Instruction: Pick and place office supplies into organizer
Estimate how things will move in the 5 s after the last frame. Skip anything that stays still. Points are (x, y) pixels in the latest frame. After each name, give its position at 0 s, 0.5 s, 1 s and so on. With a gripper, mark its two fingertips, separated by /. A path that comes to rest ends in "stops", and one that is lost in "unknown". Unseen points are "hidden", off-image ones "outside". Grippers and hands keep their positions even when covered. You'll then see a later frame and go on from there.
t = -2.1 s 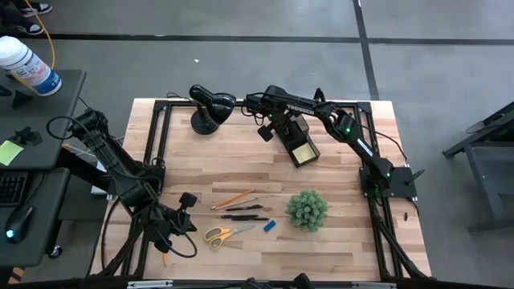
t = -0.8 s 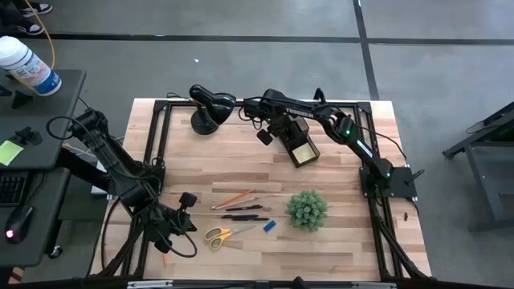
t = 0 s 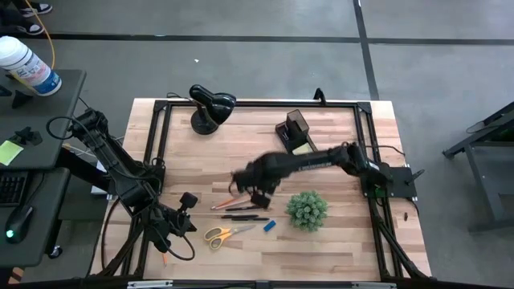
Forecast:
robot's left gripper: (196, 231)/(196, 231) (196, 231)/(196, 231) (207, 236)/(206, 239) (213, 234)/(213, 243) (210, 231)/(210, 238) (207, 237)/(207, 244) (211, 235)/(212, 242) (210, 234)/(213, 245) (211, 232)/(216, 244) (211, 233)/(214, 241) (212, 235)/(213, 237)
robot's right gripper: (269, 184)/(271, 180) (252, 224)/(253, 219) (261, 208)/(261, 203) (271, 200)/(271, 195) (272, 194)/(273, 188) (269, 189)/(270, 184) (265, 188)/(266, 182) stops

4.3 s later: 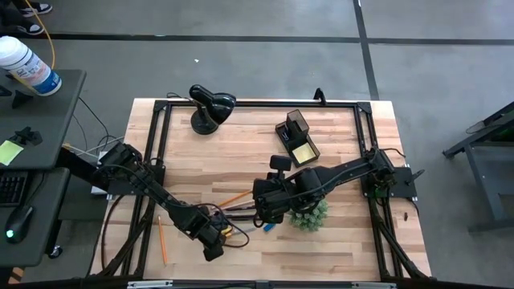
yellow-handled scissors: (227, 234) (230, 235) (232, 236) (234, 237) hidden hidden (230, 242) (232, 228) (242, 205) (255, 182) (266, 158)
robot's left gripper: (212, 233)/(215, 243) (212, 234)/(213, 237) (214, 232)/(215, 235) (213, 228)/(213, 229) (214, 227)/(214, 232) (215, 230)/(215, 235) (216, 232)/(216, 233) (213, 216)/(213, 216) (229, 185)/(229, 185) (248, 157)/(248, 157) (256, 142)/(256, 142)
robot's right gripper: (263, 188)/(264, 183) (263, 188)/(263, 183) (263, 188)/(264, 183) (263, 188)/(264, 183) (262, 188)/(263, 183) (261, 189)/(262, 183) (261, 188)/(262, 182) (273, 185)/(274, 180) (282, 192)/(283, 186) (288, 190)/(290, 184) (294, 190)/(297, 184)

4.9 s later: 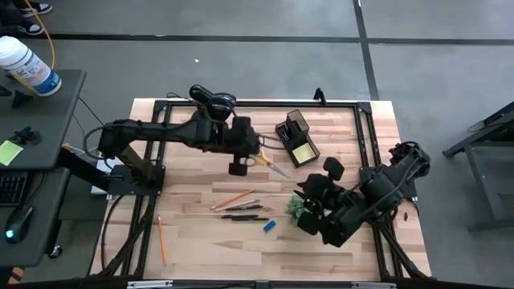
yellow-handled scissors: (266, 163) (268, 140) (270, 116) (272, 93) (278, 96) (283, 98) (283, 95) (286, 94) (289, 93) (288, 84) (285, 73)
robot's left gripper: (254, 147)/(254, 147) (257, 115)/(257, 115) (269, 91)/(269, 91) (261, 70)/(261, 70) (267, 74)/(267, 74) (274, 77)/(274, 77) (274, 75)/(274, 75) (278, 77)/(278, 77) (278, 79)/(278, 79) (275, 72)/(274, 76) (256, 64)/(256, 69)
robot's right gripper: (294, 190)/(297, 184) (293, 188)/(296, 183) (288, 184)/(291, 180) (293, 133)/(298, 129) (306, 95)/(310, 91) (286, 95)/(289, 91) (286, 99)/(290, 90) (279, 101)/(283, 94) (279, 98)/(279, 97) (286, 85)/(286, 84) (283, 60)/(284, 59)

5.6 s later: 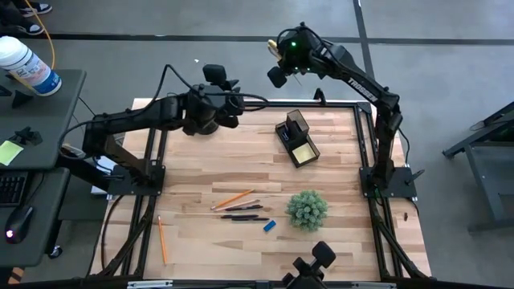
yellow-handled scissors: (282, 59) (289, 71) (297, 86) (302, 96) (303, 105) (303, 118) (302, 128) stops
robot's left gripper: (238, 80)/(239, 86) (234, 88)/(235, 94) (250, 109)/(250, 116) (251, 115)/(251, 121) (252, 114)/(252, 120) (251, 114)/(251, 121) (243, 123)/(242, 129) (234, 165)/(232, 171) (214, 192)/(212, 197) (206, 203)/(203, 208) (198, 215)/(196, 220)
robot's right gripper: (277, 63)/(278, 62) (279, 78)/(280, 77) (292, 88)/(293, 88) (297, 99)/(298, 99) (294, 101)/(296, 99) (287, 94)/(290, 93) (276, 110)/(278, 107) (270, 174)/(271, 170) (264, 184)/(265, 181) (263, 177)/(264, 175) (263, 191)/(264, 188)

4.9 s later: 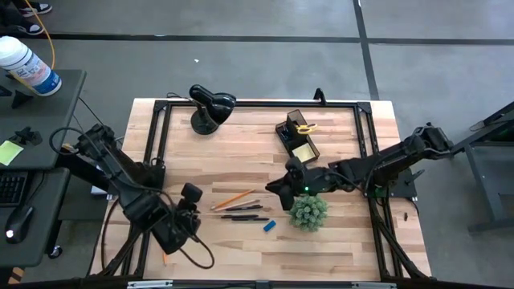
robot's left gripper: (199, 213)/(196, 219) (207, 212)/(205, 218) (218, 219)/(217, 226) (212, 211)/(211, 217) (210, 202)/(209, 208) stops
robot's right gripper: (264, 188)/(266, 186) (262, 219)/(261, 215) (278, 224)/(275, 220) (273, 223)/(267, 217) (271, 230)/(266, 222) (269, 232)/(263, 225) (269, 231)/(263, 225) (273, 230)/(267, 223) stops

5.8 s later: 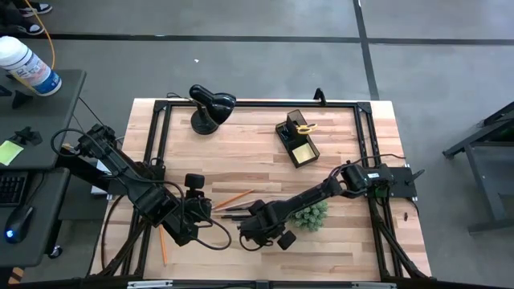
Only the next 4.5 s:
robot's left gripper: (211, 200)/(210, 206) (210, 200)/(209, 205) (200, 203)/(200, 209) (196, 208)/(196, 214) stops
robot's right gripper: (272, 229)/(269, 226) (268, 229)/(265, 226) (264, 214)/(261, 210) (266, 173)/(265, 170) (278, 142)/(279, 138) (283, 130)/(285, 127) (282, 126)/(286, 124) (283, 126)/(287, 123) (282, 127)/(287, 123) (280, 137)/(283, 131)

